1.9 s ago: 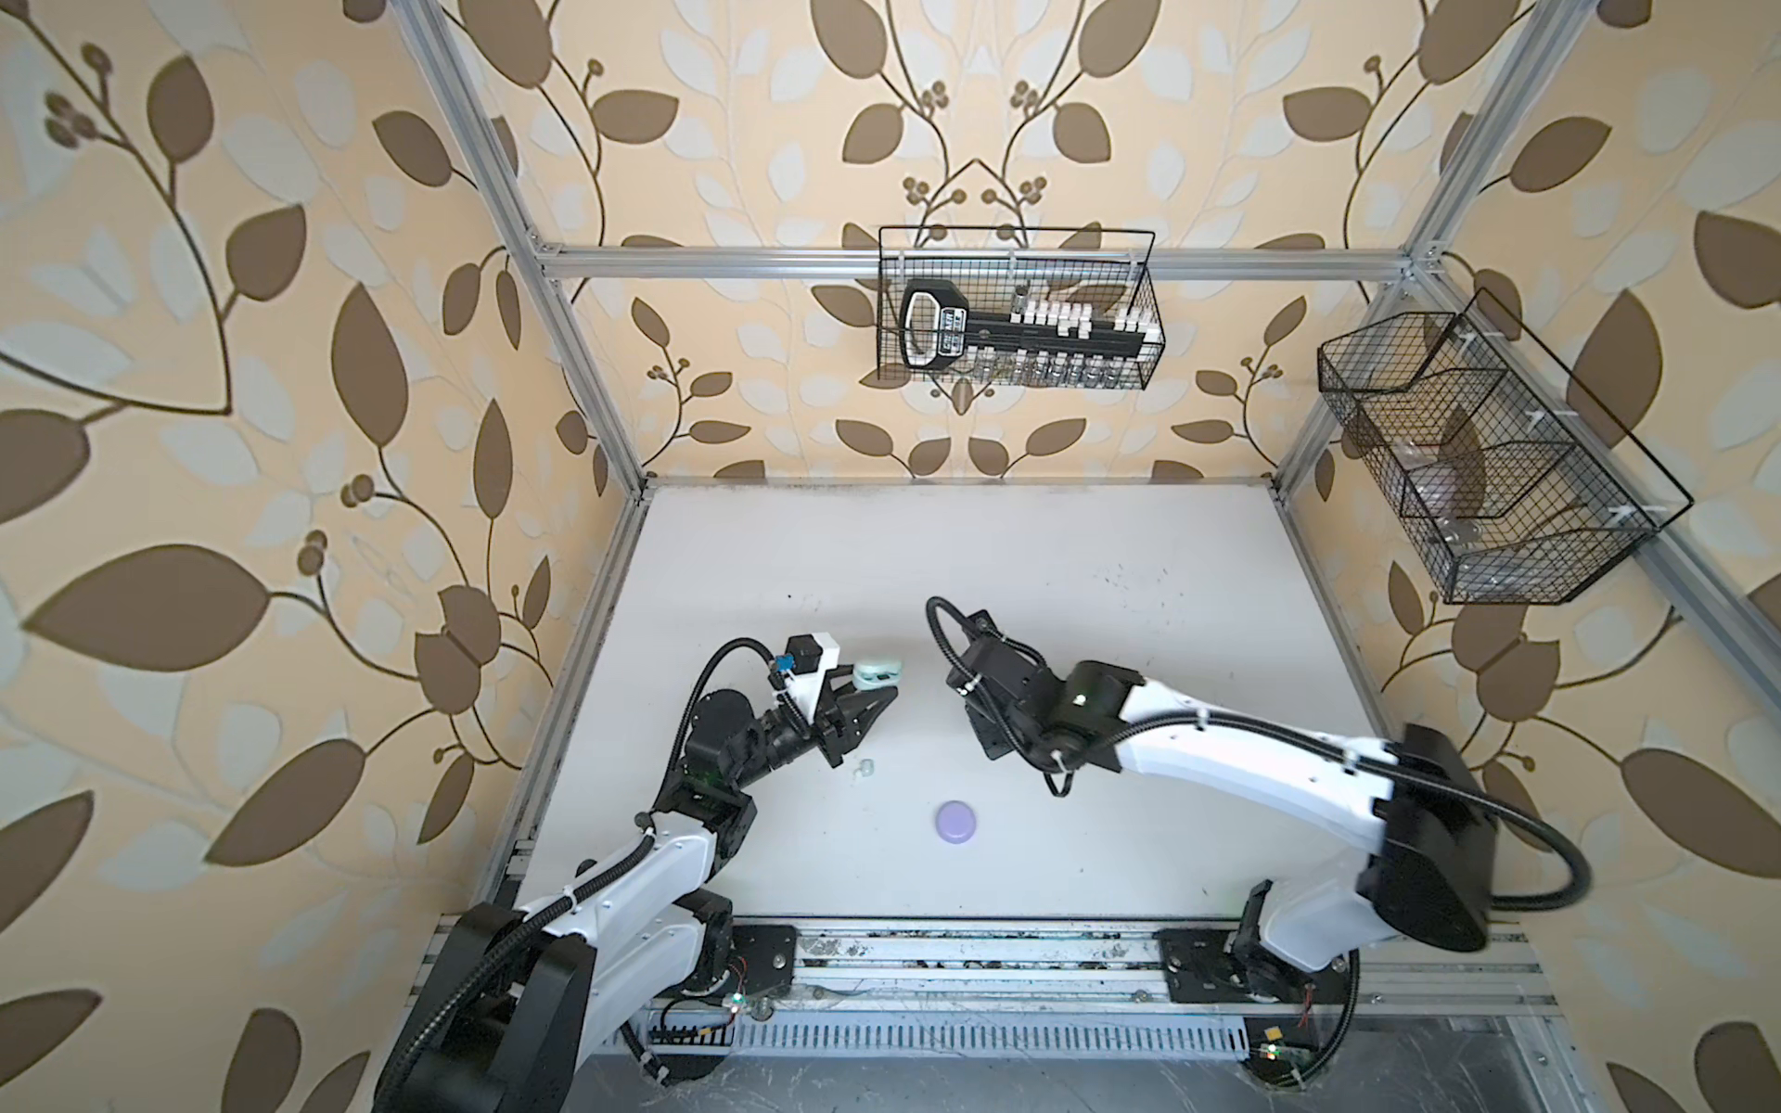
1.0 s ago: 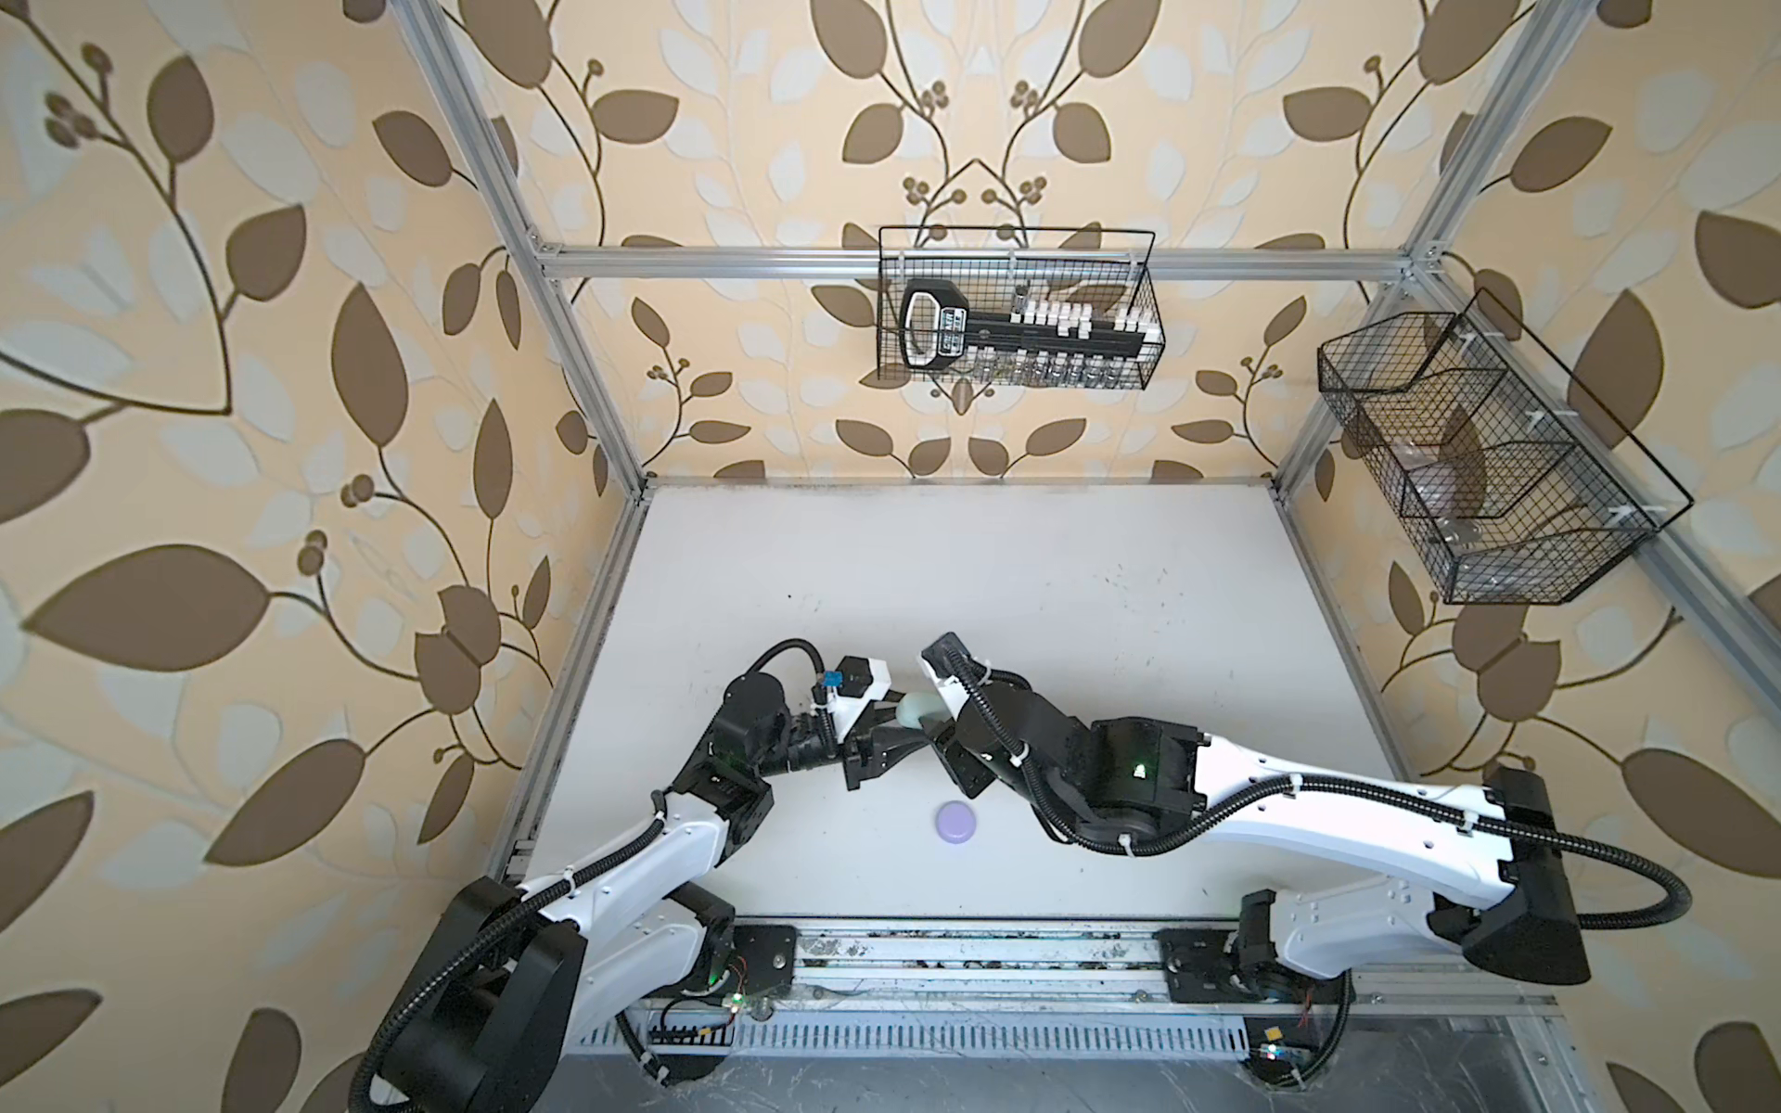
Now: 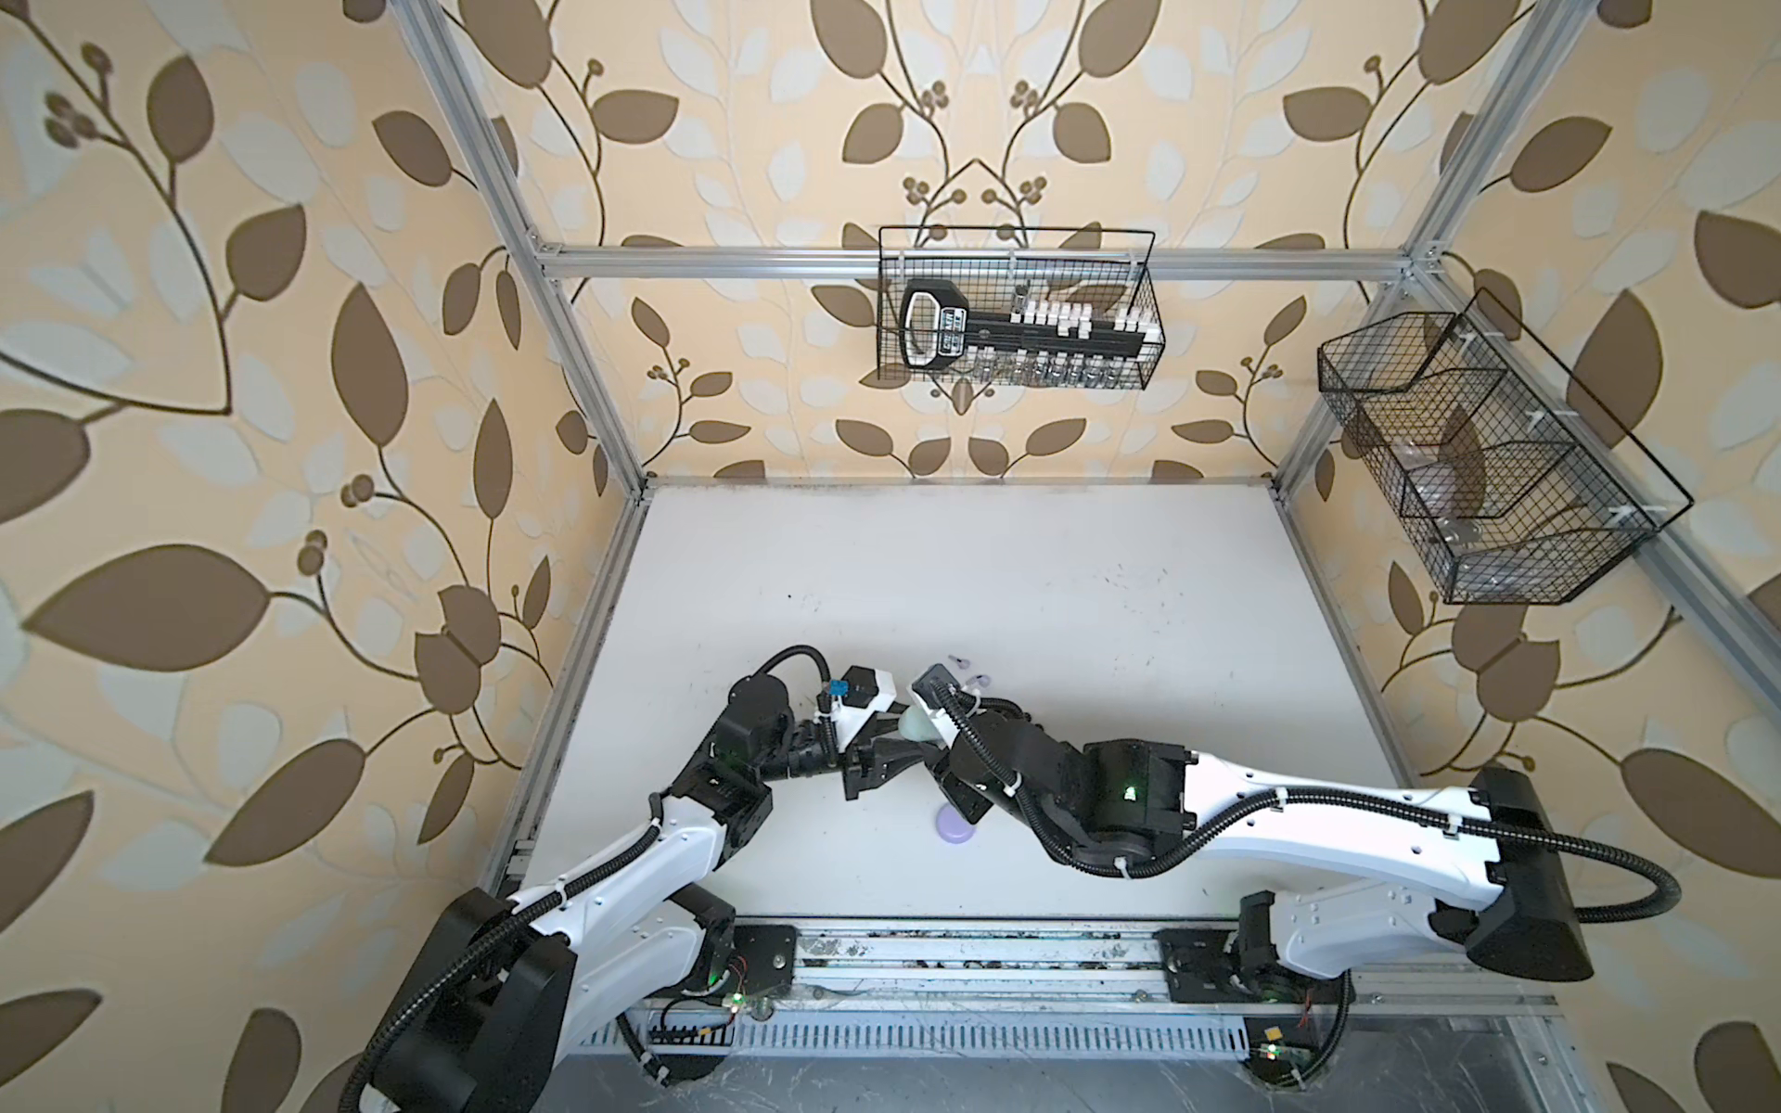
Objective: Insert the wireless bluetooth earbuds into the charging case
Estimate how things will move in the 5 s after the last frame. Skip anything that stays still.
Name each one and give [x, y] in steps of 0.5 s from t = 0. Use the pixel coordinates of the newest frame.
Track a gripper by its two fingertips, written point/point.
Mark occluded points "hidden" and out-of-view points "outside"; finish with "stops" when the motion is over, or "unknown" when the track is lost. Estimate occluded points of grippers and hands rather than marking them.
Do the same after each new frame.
mint green charging case: [921, 721] [921, 718] [930, 723] [937, 716] [931, 692] [914, 673] stops
mint green earbud: hidden hidden [941, 732] [974, 735] [1016, 740] hidden hidden hidden hidden hidden hidden
robot's left gripper: [928, 719]/[936, 748] [926, 715]/[934, 744] [934, 730]/[939, 762] [944, 720]/[949, 749] [922, 686]/[932, 711] stops
robot's right gripper: [923, 747]/[954, 716] [933, 733]/[959, 709] [951, 709]/[979, 689] [969, 709]/[1013, 680] [1028, 727]/[1067, 709] [1006, 746]/[1036, 737] [1003, 754]/[1028, 748] [999, 744]/[1023, 739] stops

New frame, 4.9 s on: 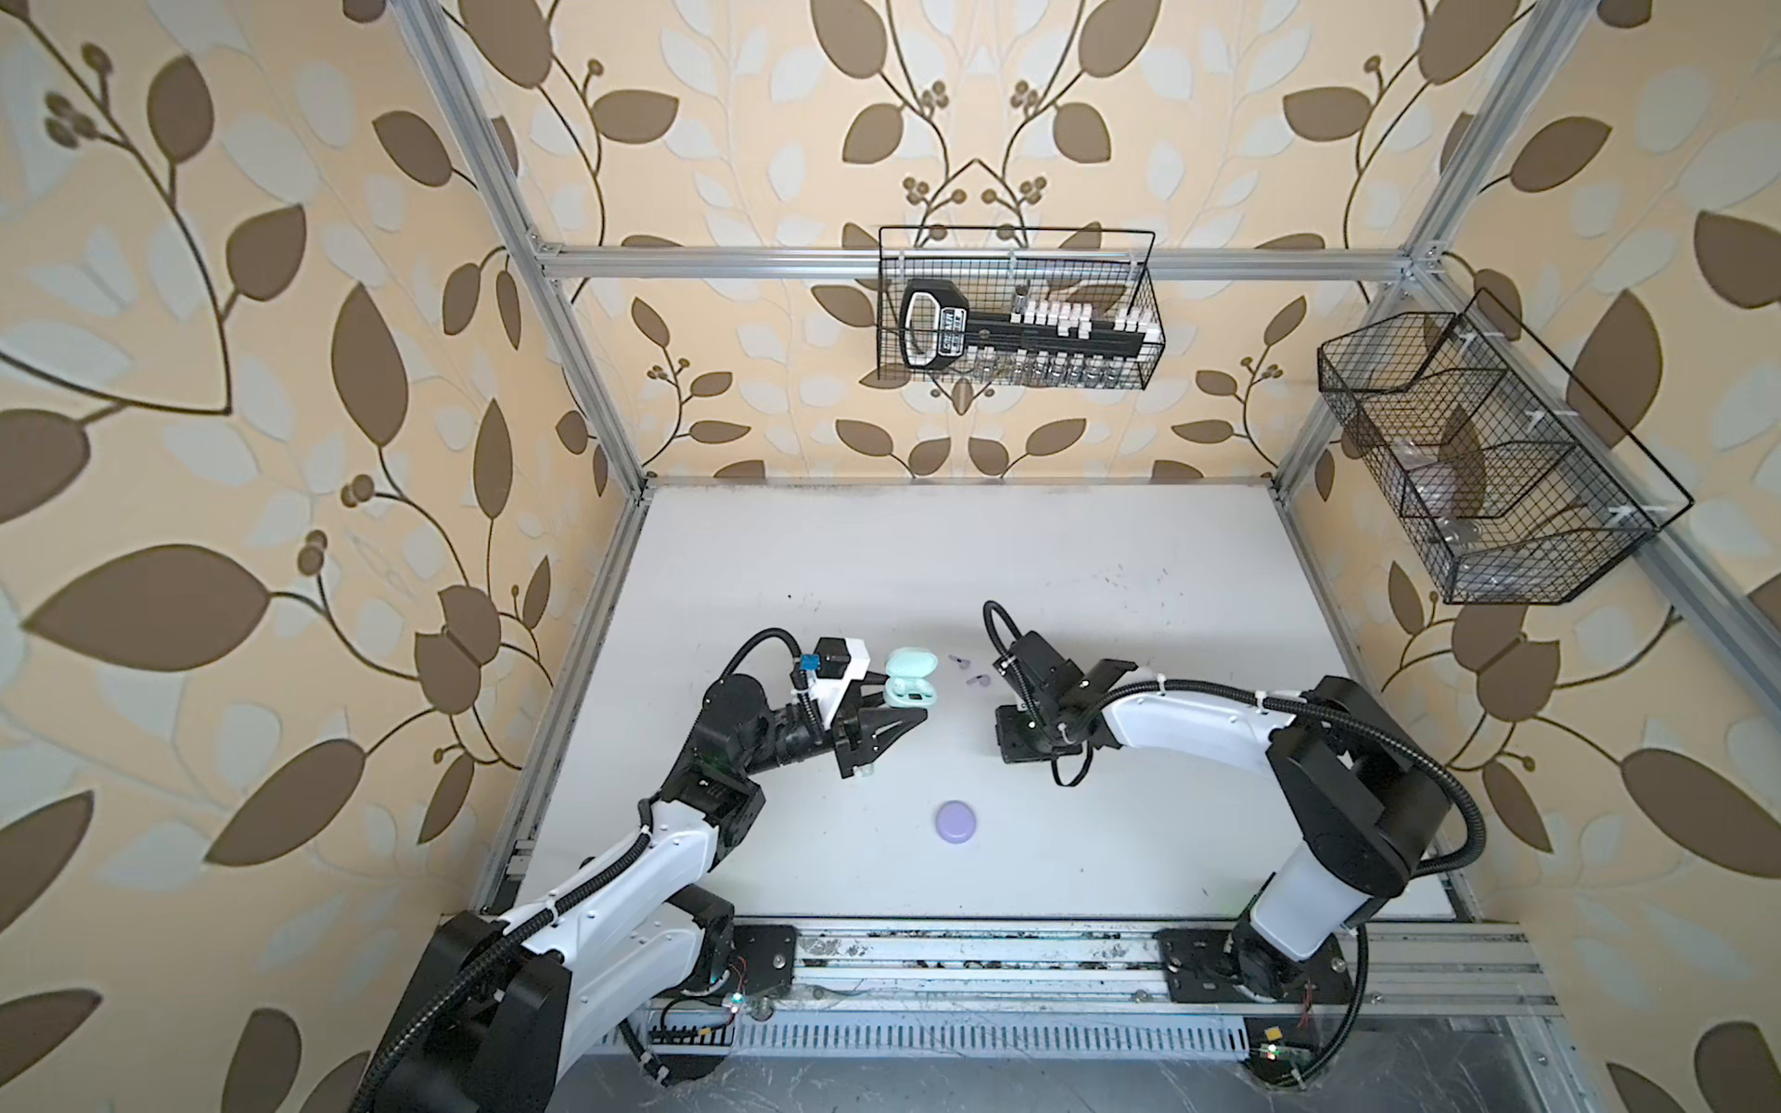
mint green charging case: [910, 676] [910, 676] [919, 685] [922, 694] [924, 702] stops
mint green earbud: hidden [968, 687] [962, 687] [949, 695] [935, 705] [931, 711] [930, 716] [930, 718] [940, 724] [957, 735] hidden
robot's left gripper: [913, 684]/[924, 711] [911, 684]/[923, 710] [923, 688]/[932, 717] [933, 700]/[939, 730] [931, 707]/[937, 739] stops
robot's right gripper: [1008, 745]/[1014, 745] [981, 687]/[986, 688] [969, 681]/[975, 682] [941, 690]/[946, 690] [933, 702]/[940, 701] [927, 704]/[933, 704] [934, 715]/[940, 715] [933, 715]/[943, 715] [926, 710]/[941, 708] [948, 706]/[973, 702] [964, 698]/[990, 694]

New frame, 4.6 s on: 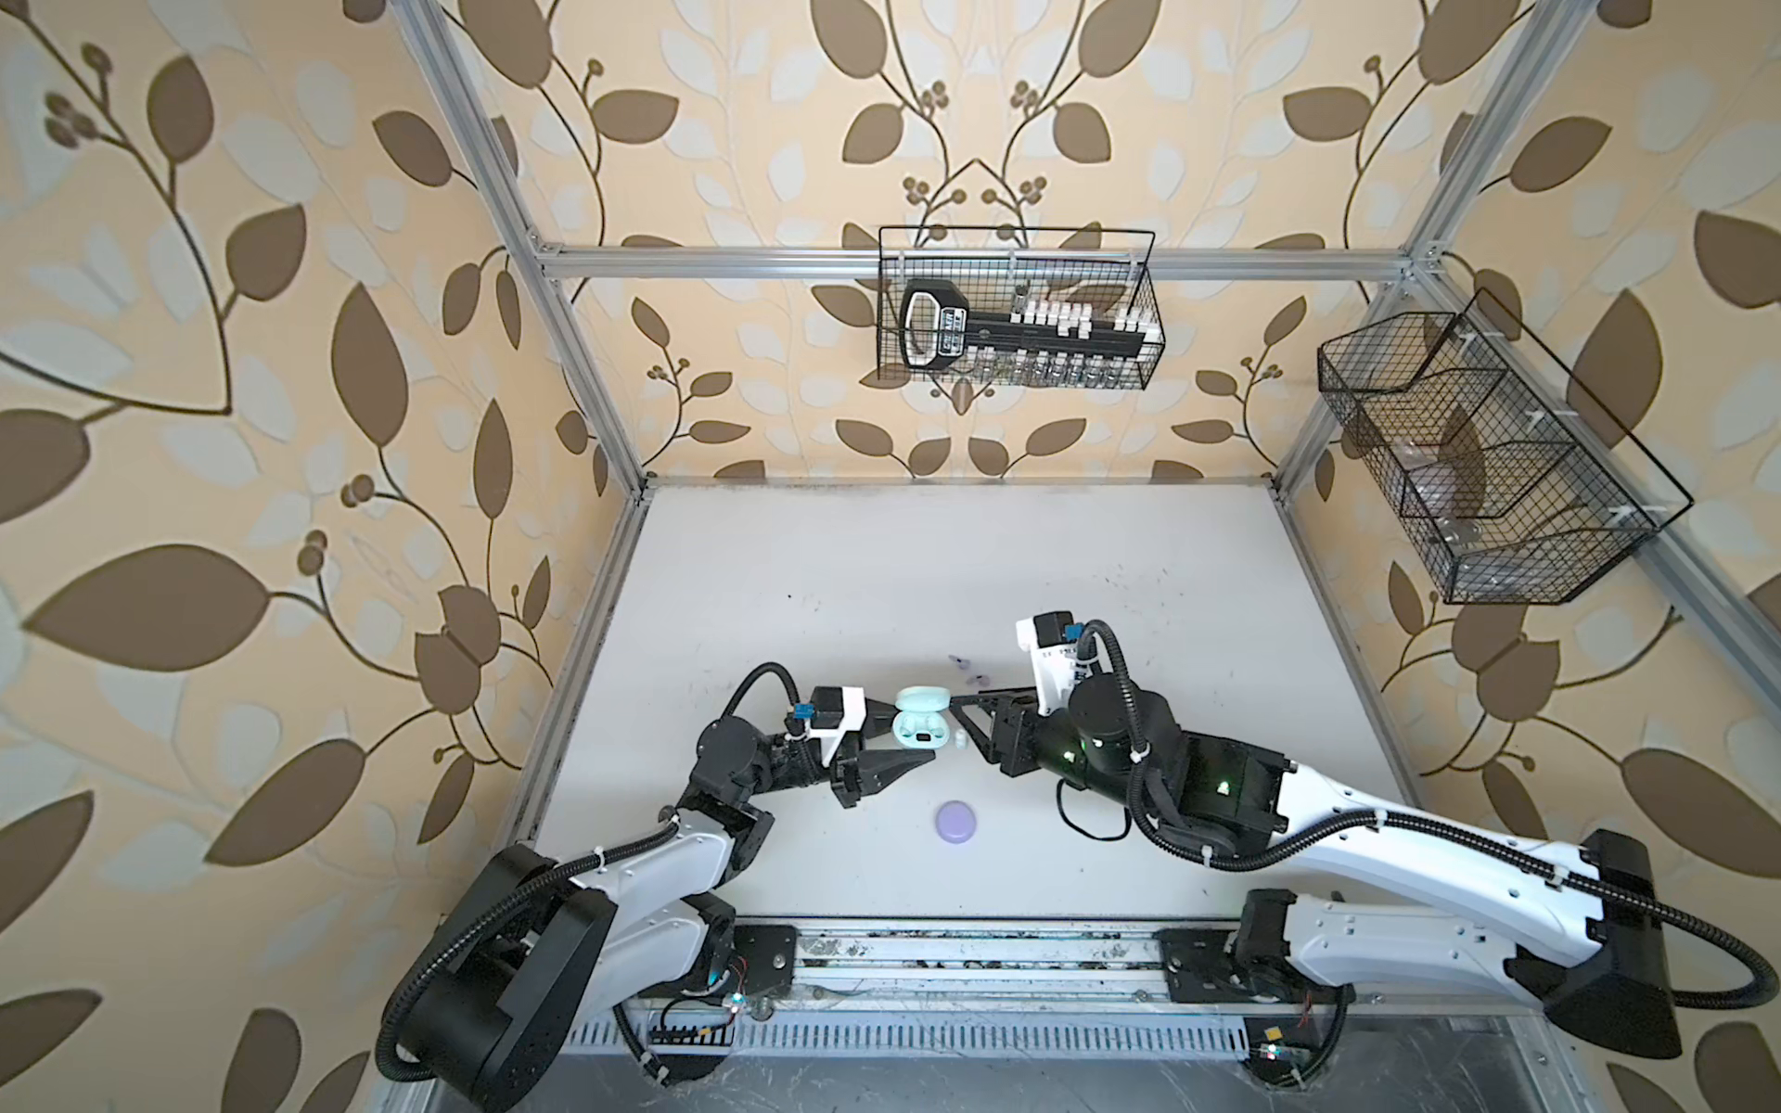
mint green earbud: [960, 737] hidden hidden hidden hidden hidden hidden hidden [1135, 657] hidden hidden
robot's right gripper: [953, 704]/[977, 700] [982, 689]/[1008, 688] [1119, 637]/[1146, 648] [1125, 682]/[1154, 687] [1128, 693]/[1154, 697] [1151, 688]/[1175, 693] [1155, 683]/[1177, 690] [1146, 661]/[1167, 668] [1138, 637]/[1165, 647] [1122, 655]/[1145, 662] [1137, 655]/[1156, 662]

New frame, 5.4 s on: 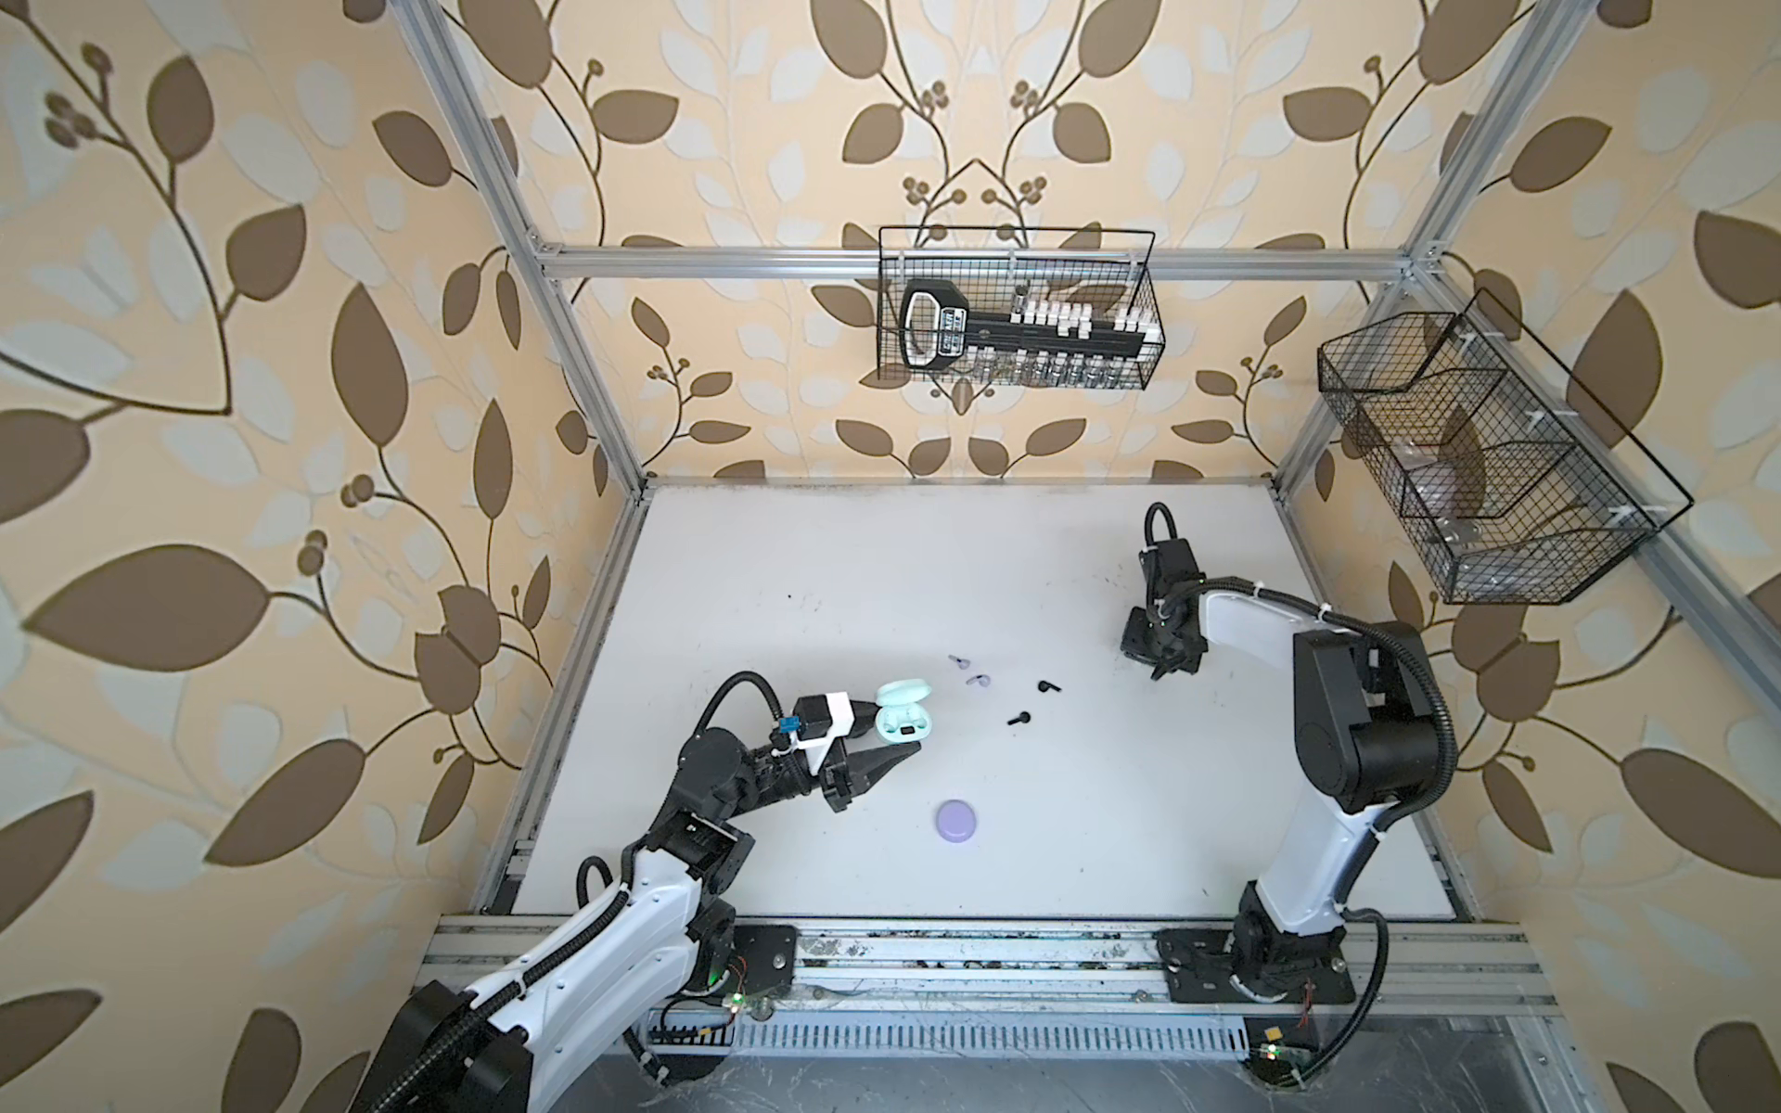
mint green charging case: [902, 710] [921, 718] [943, 723] [962, 708] [963, 706] hidden hidden hidden hidden hidden hidden
robot's left gripper: [907, 709]/[918, 742] [914, 714]/[924, 746] [946, 726]/[954, 756] [965, 710]/[972, 739] stops
robot's right gripper: [1141, 654]/[1150, 658] [1140, 657]/[1147, 660] [1093, 663]/[1100, 664] [1042, 719]/[1049, 719] [1003, 707]/[1011, 706] [992, 708]/[1000, 707] [981, 706]/[988, 705] [981, 705]/[988, 704] [982, 712]/[989, 710] [974, 715]/[987, 712] [955, 715]/[976, 710]

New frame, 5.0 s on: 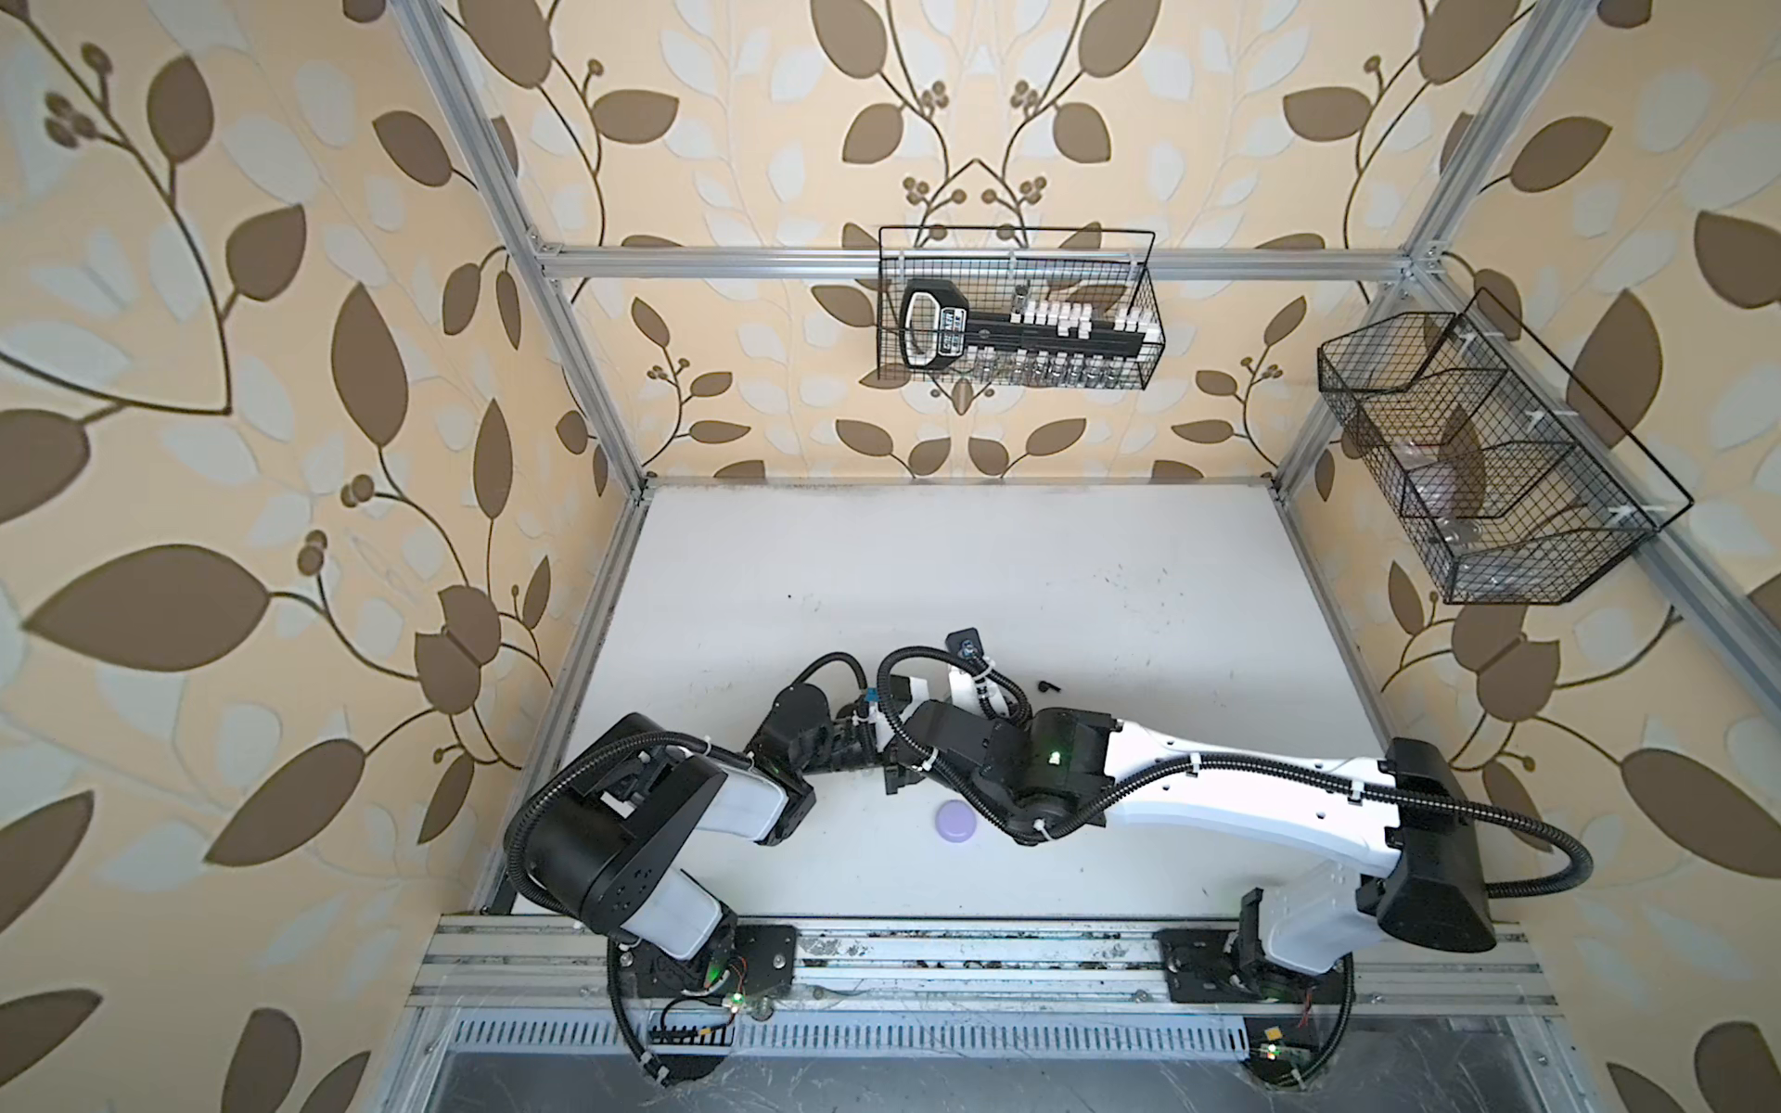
mint green charging case: hidden [952, 712] [916, 693] [857, 662] [813, 643] [792, 643] stops
mint green earbud: hidden [957, 726] [924, 706] [868, 672] [827, 650] [806, 649] stops
robot's left gripper: [967, 718]/[972, 748] [964, 718]/[970, 749] [911, 675]/[924, 701] [847, 646]/[868, 665] [816, 653]/[841, 665] [792, 652]/[818, 659] stops
robot's right gripper: [955, 715]/[976, 710] [952, 715]/[986, 706] [1000, 741]/[1048, 731] [908, 776]/[951, 763] [878, 762]/[918, 750] [857, 757]/[892, 746] [868, 757]/[891, 749] [892, 772]/[915, 765] [912, 783]/[942, 773] [896, 800]/[928, 780] [897, 816]/[925, 788]

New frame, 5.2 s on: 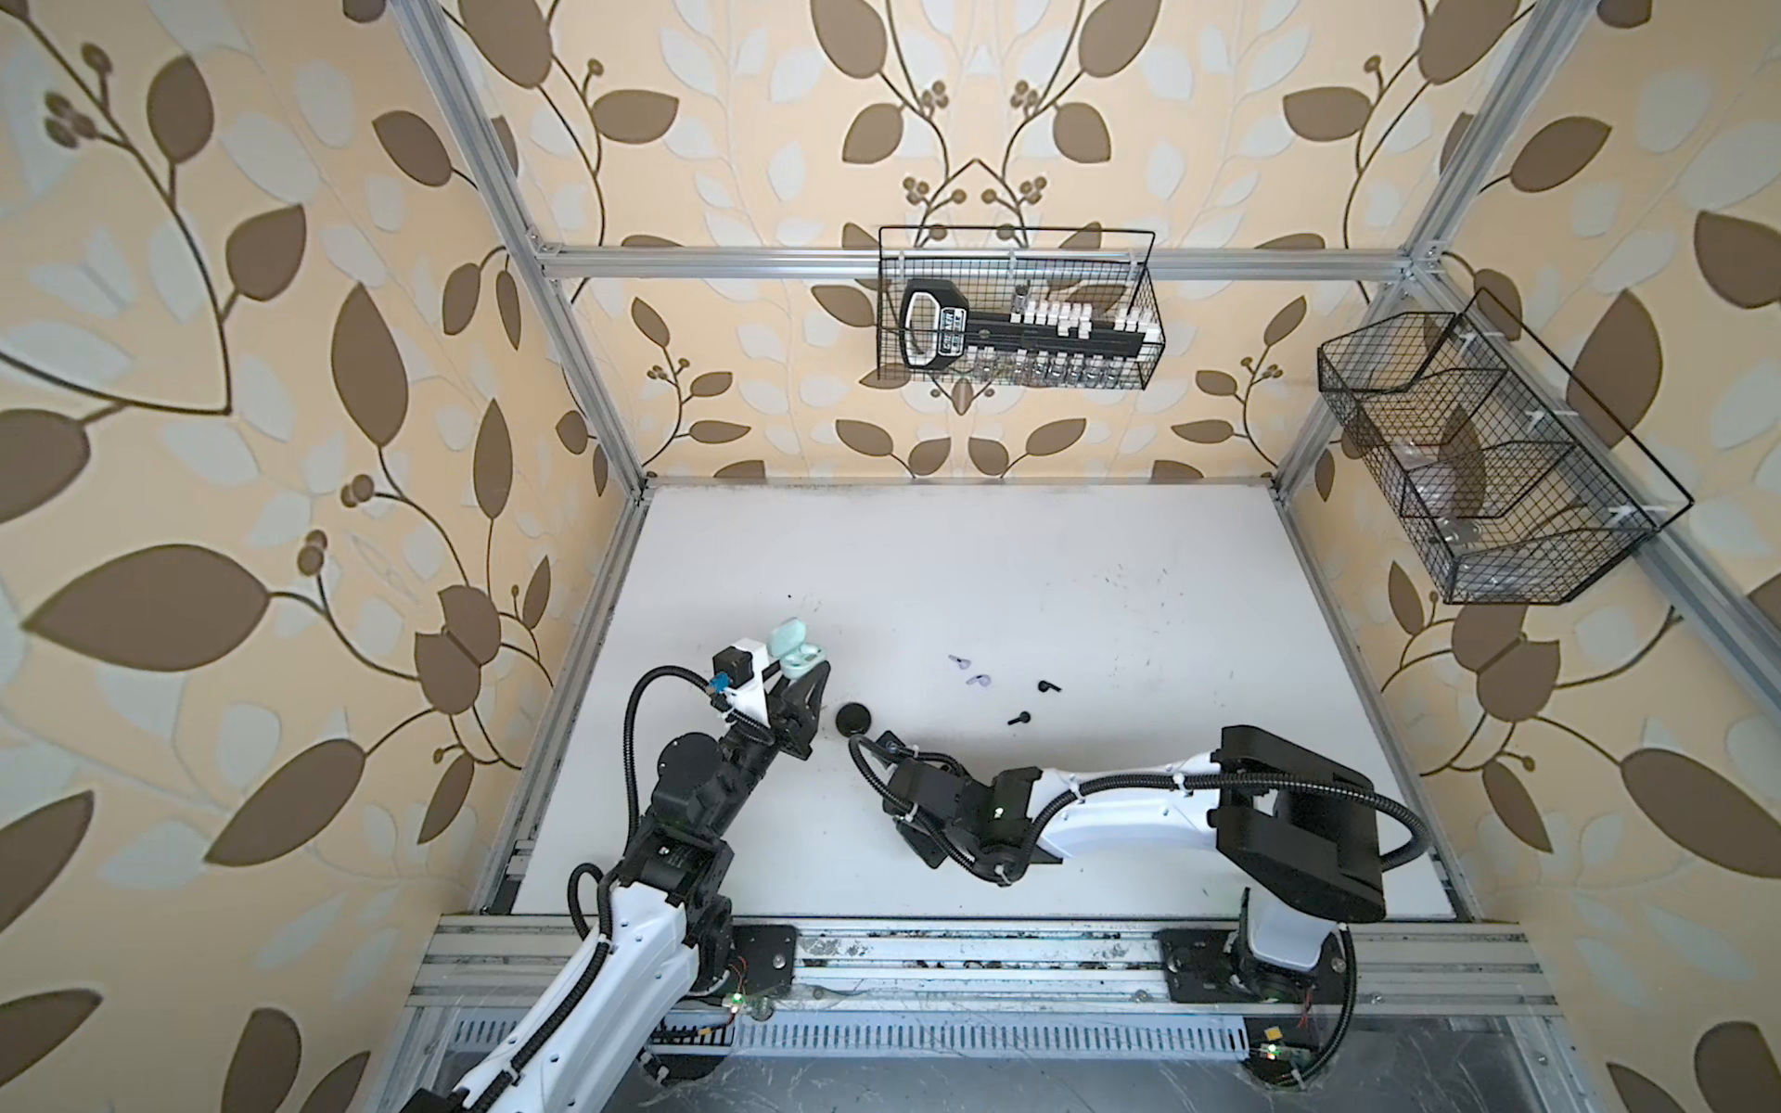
mint green charging case: [793, 648] [793, 648] [848, 680] [902, 711] [940, 751] [946, 778] [944, 794] [943, 796] [943, 796] [943, 786] [944, 766]
mint green earbud: [807, 654] [807, 654] [859, 688] [911, 721] [945, 762] [950, 789] hidden hidden hidden hidden hidden
robot's left gripper: [798, 656]/[824, 664] [798, 655]/[824, 664] [809, 658]/[834, 668] [897, 700]/[912, 723] [940, 749]/[944, 782] [950, 772]/[948, 806] [950, 789]/[945, 824] [949, 793]/[943, 828] [949, 793]/[943, 828] [947, 787]/[943, 822] [950, 759]/[949, 793]
robot's right gripper: [905, 817]/[929, 791] [910, 815]/[925, 797] [914, 813]/[924, 801] [945, 787]/[955, 777] [979, 779]/[989, 769] [968, 799]/[977, 788] [950, 804]/[958, 792] [940, 815]/[947, 802] [935, 813]/[943, 797] [922, 818]/[939, 787] [935, 794]/[962, 753]

